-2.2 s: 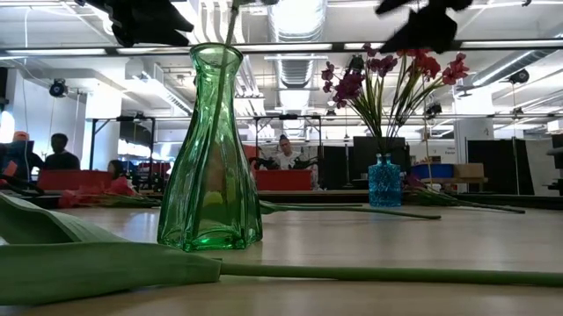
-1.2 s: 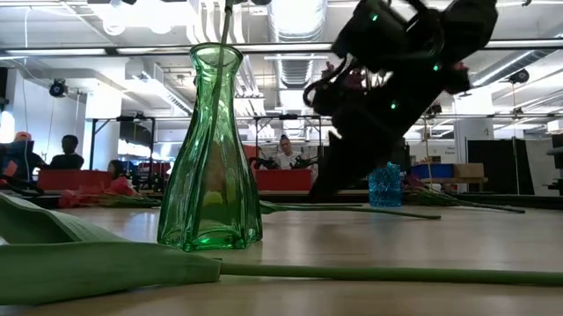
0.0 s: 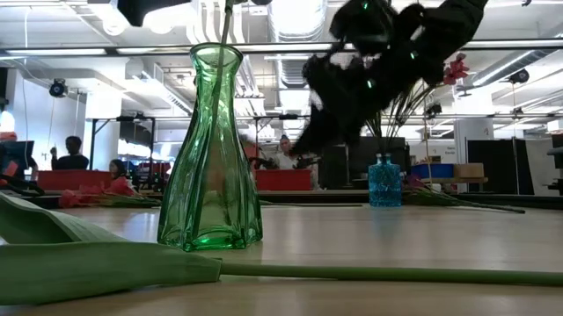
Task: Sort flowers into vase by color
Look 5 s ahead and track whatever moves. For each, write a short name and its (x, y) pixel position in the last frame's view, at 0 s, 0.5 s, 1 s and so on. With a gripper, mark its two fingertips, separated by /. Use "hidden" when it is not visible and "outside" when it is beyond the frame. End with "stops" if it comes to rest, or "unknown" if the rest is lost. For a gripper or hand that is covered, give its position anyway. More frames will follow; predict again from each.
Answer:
tulip with long green stem: (274, 148) (267, 26) (298, 24) (304, 25) (304, 25) (303, 21) hidden hidden hidden hidden (211, 9)
robot's right gripper: (293, 153)/(293, 153) (287, 44)/(287, 44) outside outside outside outside (276, 8)/(286, 15) outside outside outside outside

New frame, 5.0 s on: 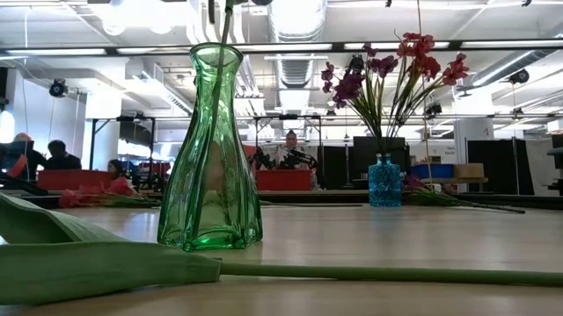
tulip with long green stem: (211, 9) (215, 20) (217, 19) (221, 24) (212, 31) (210, 53) (207, 98) (205, 117) stops
robot's left gripper: outside outside outside outside outside outside outside outside outside outside (165, 42)/(159, 31)
robot's right gripper: outside outside outside outside outside outside outside outside outside/(491, 1) (476, 86)/(486, 89) (459, 151)/(482, 149)

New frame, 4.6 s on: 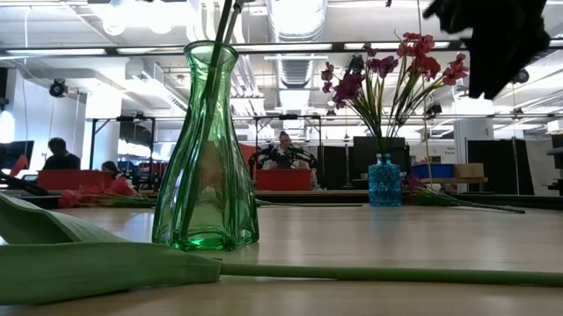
purple flower sprig: (450, 197) (450, 197) (450, 197) (450, 197) (456, 197) (459, 183) (433, 153) (374, 12) hidden hidden hidden
robot's left gripper: outside (166, 40)/(162, 28) outside outside outside outside outside outside outside outside outside
robot's right gripper: (476, 98)/(488, 100) (459, 160)/(481, 157) (469, 189)/(488, 183) (465, 205)/(474, 202) (480, 209)/(480, 208) (494, 180)/(494, 180) (517, 120)/(517, 120) outside outside outside outside

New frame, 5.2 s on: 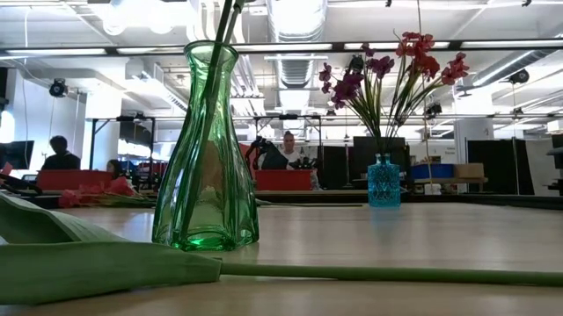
purple flower sprig: hidden hidden hidden hidden hidden hidden hidden hidden (398, 44) (398, 51) (397, 60)
robot's left gripper: outside outside outside outside outside outside outside outside (260, 41)/(258, 32) (260, 49)/(259, 41) (260, 50)/(259, 41)
robot's right gripper: outside outside outside outside outside outside outside (380, 14)/(380, 14) (386, 51)/(386, 51) (393, 71)/(393, 72) (391, 81)/(391, 82)

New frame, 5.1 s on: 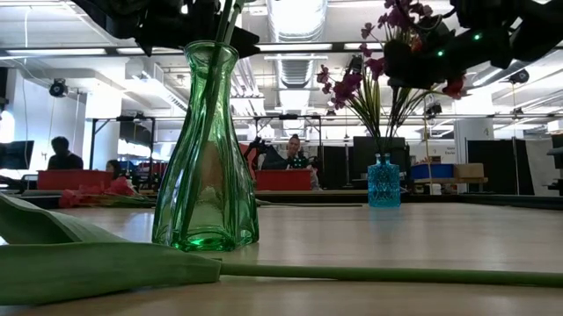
purple flower sprig: (397, 61) (394, 65) (391, 68) (388, 71) (386, 73) (385, 75) (385, 76) (387, 83) (388, 95) (388, 104) (389, 107)
robot's left gripper: (260, 50)/(259, 41) (260, 50)/(259, 41) (259, 54)/(258, 45) (259, 55)/(258, 46) (259, 57)/(258, 47) (258, 61)/(257, 51) (258, 61)/(257, 51) (258, 62)/(257, 52) (257, 64)/(256, 54) (255, 71)/(255, 61) (253, 77)/(253, 66)
robot's right gripper: (390, 82)/(390, 82) (387, 83)/(388, 83) (387, 84)/(387, 84) (383, 89)/(383, 89) (383, 88)/(383, 88) (381, 92)/(382, 92) (382, 95)/(382, 95) (380, 97)/(387, 98) (377, 99)/(388, 100) (386, 112)/(405, 115) (390, 106)/(409, 114)

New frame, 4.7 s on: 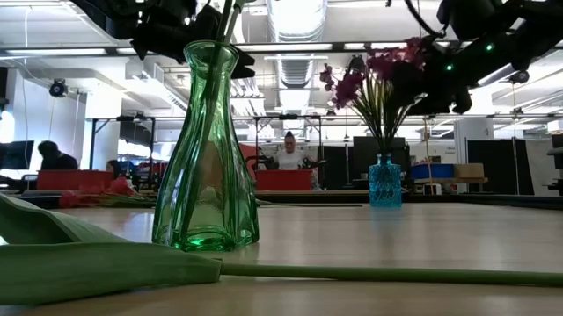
pink-red flower sprig: (123, 197) (123, 197) (123, 197) (123, 197) (122, 197) (114, 190) (121, 155) (169, 83) (205, 23) (226, 12) (230, 9)
robot's left gripper: (254, 74)/(254, 64) (249, 84)/(250, 74) (209, 123)/(210, 114) (162, 170)/(157, 168) (152, 201)/(146, 205) (144, 208)/(142, 209) (147, 158)/(147, 158) (202, 75)/(202, 74) outside outside outside
robot's right gripper: (386, 107)/(406, 112) (399, 113)/(418, 122) (413, 132)/(433, 146) (422, 137)/(440, 156) (424, 136)/(440, 155) (424, 136)/(440, 155) (430, 109)/(441, 134) (446, 7)/(434, 48) outside outside outside

